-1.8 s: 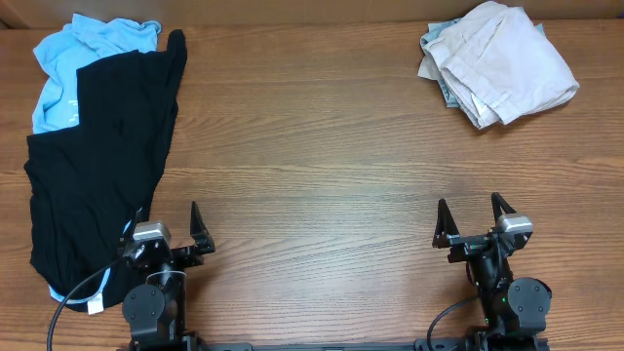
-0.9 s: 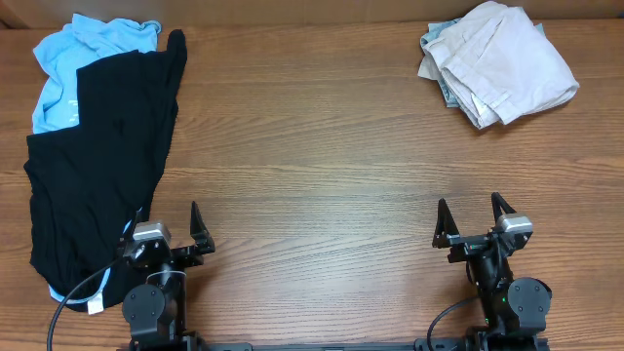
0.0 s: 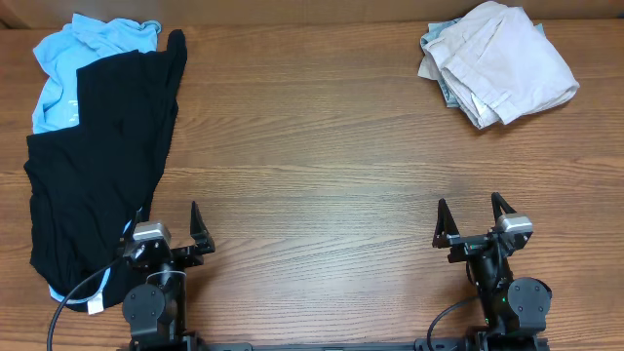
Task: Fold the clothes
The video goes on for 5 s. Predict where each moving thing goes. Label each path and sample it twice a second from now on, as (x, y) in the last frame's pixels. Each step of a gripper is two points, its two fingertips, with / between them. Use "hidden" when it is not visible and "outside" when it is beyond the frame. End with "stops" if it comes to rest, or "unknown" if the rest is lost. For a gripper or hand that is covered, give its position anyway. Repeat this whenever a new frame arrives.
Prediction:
robot's left gripper: (141, 213)/(193, 203) (141, 213)/(193, 203) (141, 213)/(193, 203) (141, 213)/(193, 203) (141, 213)/(193, 203) (141, 213)/(193, 203) (141, 213)/(193, 203) (141, 213)/(193, 203) (141, 213)/(193, 203) (144, 208)/(197, 201) (128, 217)/(189, 210)
robot's right gripper: (442, 200)/(493, 194) (442, 200)/(493, 194) (442, 200)/(493, 194) (442, 200)/(493, 194) (442, 200)/(493, 194) (442, 200)/(493, 194) (442, 200)/(493, 194) (442, 200)/(493, 194) (442, 200)/(493, 194) (438, 201)/(488, 191) (447, 184)/(502, 169)

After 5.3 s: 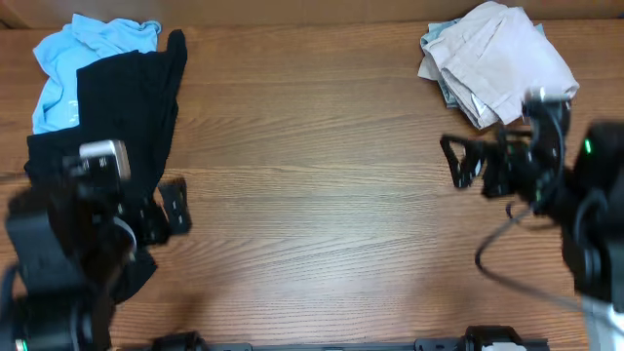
black t-shirt: (102, 159) (102, 159) (102, 159) (102, 159) (102, 159) (105, 157) (109, 154) (129, 140) (197, 151) (284, 178) (283, 180)
robot's left gripper: (120, 187)/(182, 177) (131, 164)/(187, 152) (57, 193)/(104, 162) (28, 168)/(64, 145) (48, 151)/(77, 136) (68, 146)/(69, 146) (71, 141)/(71, 141) (172, 99)/(172, 99) (357, 142)/(357, 142) (411, 116)/(432, 129) (263, 109)/(314, 118)
robot's right gripper: (441, 135)/(492, 130) (411, 128)/(450, 132) (416, 128)/(458, 133) (418, 128)/(459, 133) (423, 129)/(461, 134) (425, 129)/(460, 133) (430, 126)/(460, 129) (448, 135)/(474, 142) (542, 134)/(566, 153) (551, 143)/(574, 165) (468, 161)/(497, 174)

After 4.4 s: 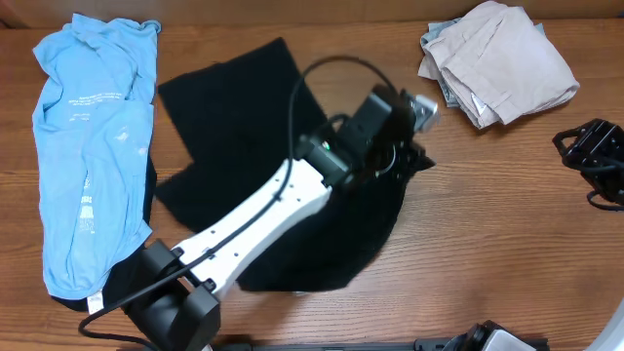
black t-shirt: (284, 177) (283, 180) (282, 182) (282, 182) (282, 182) (282, 182) (314, 186) (334, 189) stops
robot's left gripper: (417, 149)/(420, 151) (298, 93)/(348, 106) (222, 125)/(271, 132) (247, 93)/(291, 103) (272, 80)/(308, 94) (259, 112)/(297, 122) (206, 113)/(250, 113) (207, 104)/(253, 105) (229, 85)/(269, 86) (210, 103)/(248, 97) (193, 106)/(232, 100)
robot's right gripper: (555, 140)/(578, 161) (487, 157)/(516, 171) (425, 191)/(451, 201) (391, 214)/(414, 221) (382, 219)/(403, 225) (385, 221)/(403, 227) (426, 209)/(442, 221) (484, 175)/(505, 190) (493, 147)/(520, 167) (384, 165)/(415, 168) (319, 251)/(352, 238)

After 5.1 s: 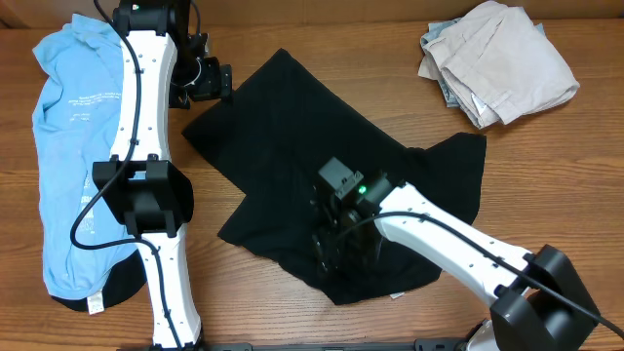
black t-shirt: (337, 189) (338, 185) (339, 181) (345, 179) (367, 181) (390, 182) stops
robot's left gripper: (193, 106)/(232, 100) (192, 105)/(233, 101) (192, 108)/(232, 104) (193, 114)/(231, 110) (201, 113)/(239, 111) (222, 100)/(259, 105) (253, 119)/(282, 128) (252, 134)/(275, 142) (259, 137)/(267, 140) (258, 117)/(258, 117) (242, 58)/(250, 60)
robot's right gripper: (325, 264)/(358, 251) (323, 295)/(355, 282) (339, 288)/(341, 287) (419, 251)/(419, 251) (514, 224)/(514, 225) (500, 195)/(520, 217) (447, 212)/(472, 228) (436, 232)/(460, 248) (434, 243)/(452, 256) (431, 247)/(446, 258) (387, 274)/(408, 284)

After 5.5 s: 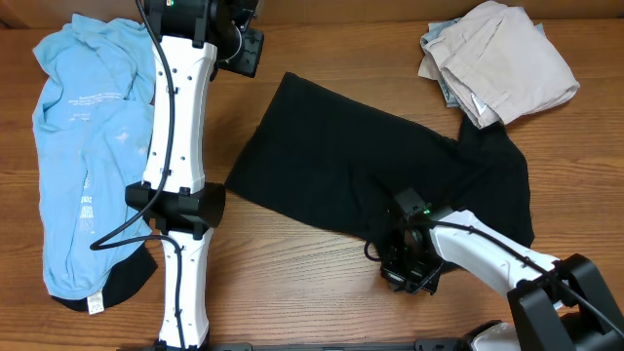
black t-shirt: (390, 182) (388, 177) (388, 178) (388, 178) (388, 178) (388, 178) (388, 178) (388, 178) (388, 178) (388, 178) (386, 163)
robot's left gripper: (235, 58)/(257, 63) (233, 58)/(259, 67) (243, 85)/(270, 94) (257, 112)/(288, 122) (277, 126)/(303, 135) (270, 130)/(291, 137) (275, 136)/(281, 137) (272, 130)/(287, 134) (275, 135)/(281, 136) (272, 133)/(272, 133) (246, 72)/(246, 72)
robot's right gripper: (397, 289)/(398, 289) (421, 247)/(421, 247) (485, 234)/(485, 234) (501, 224)/(502, 224) (501, 222)/(502, 222) (501, 222)/(502, 222) (501, 222)/(502, 222) (501, 218)/(501, 219) (501, 218)/(501, 218) (501, 213)/(501, 213) (500, 189)/(500, 189)

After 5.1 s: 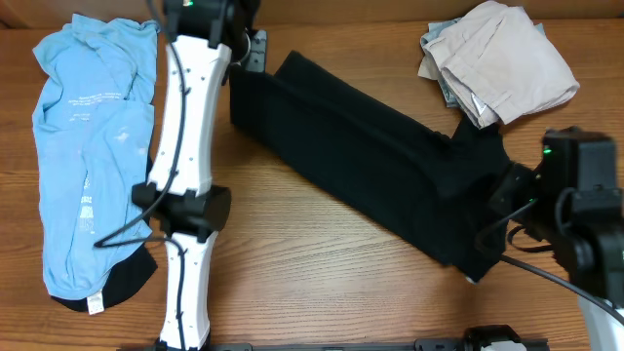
black t-shirt: (385, 160) (357, 167) (311, 188) (321, 148) (332, 93) (338, 55) (320, 84) (311, 146) (307, 178) (305, 178) (302, 175)
robot's left gripper: (239, 60)/(240, 60) (43, 88)/(43, 88) (32, 98)/(32, 98) outside outside (151, 55)/(151, 54) (163, 83)/(163, 83) (161, 200)/(161, 200) (170, 240)/(170, 240) (173, 216)/(174, 216) (160, 216)/(160, 215)
robot's right gripper: (505, 180)/(505, 181) (599, 175)/(600, 175) (609, 144)/(610, 144) outside outside (459, 36)/(459, 36) (470, 92)/(470, 92) (481, 208)/(481, 208) (460, 232)/(461, 232) (432, 181)/(432, 181) (416, 148)/(421, 148)

